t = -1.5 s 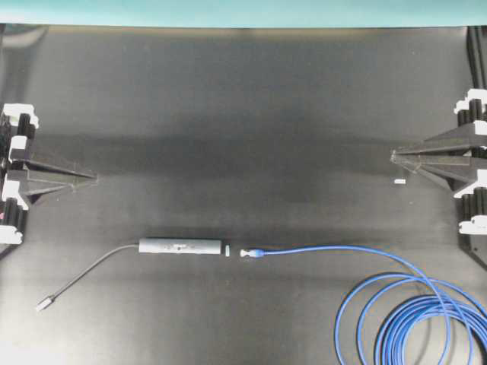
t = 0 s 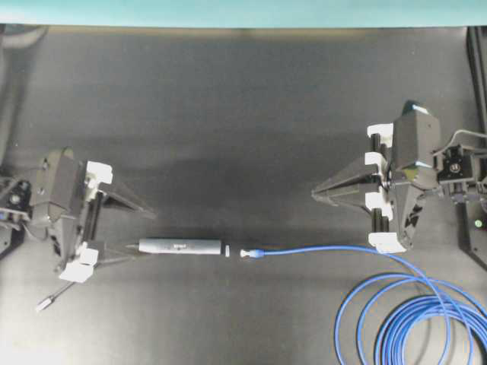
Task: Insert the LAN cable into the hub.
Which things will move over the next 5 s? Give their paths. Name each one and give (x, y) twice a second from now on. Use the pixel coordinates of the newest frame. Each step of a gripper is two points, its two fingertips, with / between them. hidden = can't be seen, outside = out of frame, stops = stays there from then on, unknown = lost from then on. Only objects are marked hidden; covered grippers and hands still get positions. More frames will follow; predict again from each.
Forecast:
robot's left gripper: (164, 207)/(156, 252) (179, 211)/(175, 251) (189, 228)/(184, 264) (188, 239)/(186, 256) (197, 231)/(196, 248) (194, 232)/(192, 251) (195, 234)/(193, 252) (192, 234)/(190, 252) (195, 235)/(193, 253) (196, 235)/(194, 253) (200, 236)/(198, 255)
robot's right gripper: (312, 195)/(312, 188) (311, 197)/(311, 190) (312, 202)/(312, 195) (312, 204)/(312, 197) (296, 234)/(297, 211) (263, 266)/(263, 227) (253, 267)/(252, 233) (254, 255)/(254, 243) (239, 252)/(240, 240) (234, 255)/(235, 242) (233, 259)/(234, 247)

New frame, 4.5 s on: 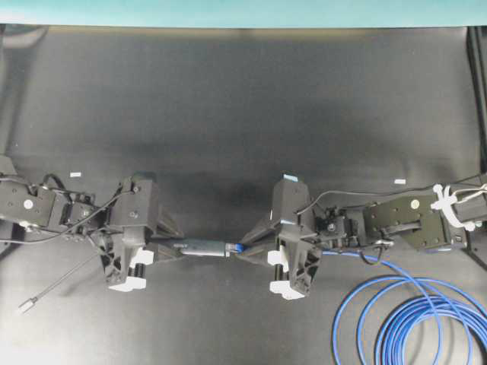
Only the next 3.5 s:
grey USB hub: (183, 247) (188, 249) (194, 251) (193, 251) (189, 250) (188, 250) (186, 252) (195, 242)
robot's left gripper: (196, 235)/(194, 253) (200, 236)/(198, 255) (212, 239)/(210, 258) (212, 240)/(210, 259) (209, 241)/(207, 260) (203, 240)/(201, 258) (204, 241)/(202, 259) (212, 232)/(210, 250)
robot's right gripper: (234, 255)/(235, 242) (233, 259)/(234, 247) (233, 262)/(234, 250) (230, 264)/(230, 251) (229, 271)/(230, 247) (251, 283)/(251, 237) (262, 281)/(262, 234) (262, 281)/(262, 234)

